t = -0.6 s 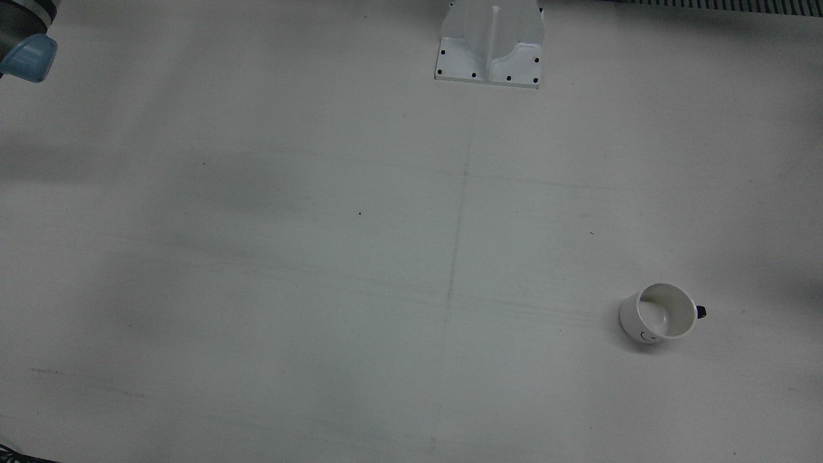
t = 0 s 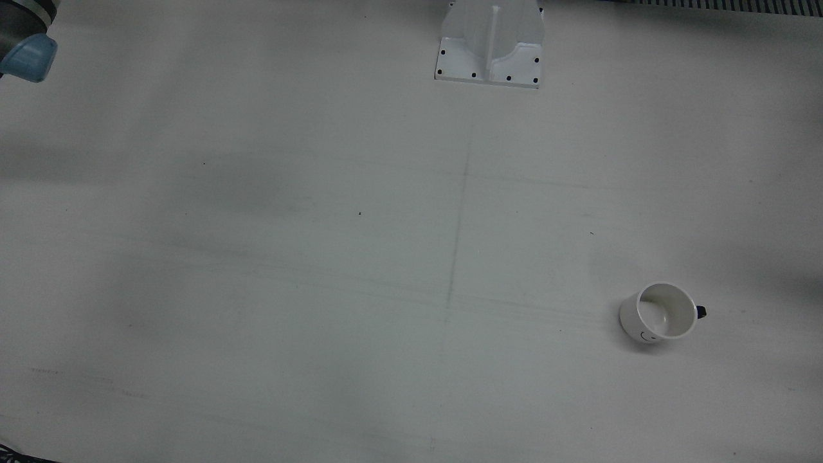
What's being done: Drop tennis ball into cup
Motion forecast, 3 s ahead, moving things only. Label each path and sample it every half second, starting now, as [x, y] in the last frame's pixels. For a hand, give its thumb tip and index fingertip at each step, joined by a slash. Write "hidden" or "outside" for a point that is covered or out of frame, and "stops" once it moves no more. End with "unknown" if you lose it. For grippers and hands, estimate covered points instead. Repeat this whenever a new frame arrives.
yellow tennis ball: hidden hidden [795, 321] [786, 307] [747, 306] [707, 307] [666, 307]
white five-fingered robot hand: outside outside [740, 271]/[728, 348] [738, 269]/[719, 336] [718, 264]/[701, 344] [697, 258]/[682, 353] [676, 253]/[663, 362]

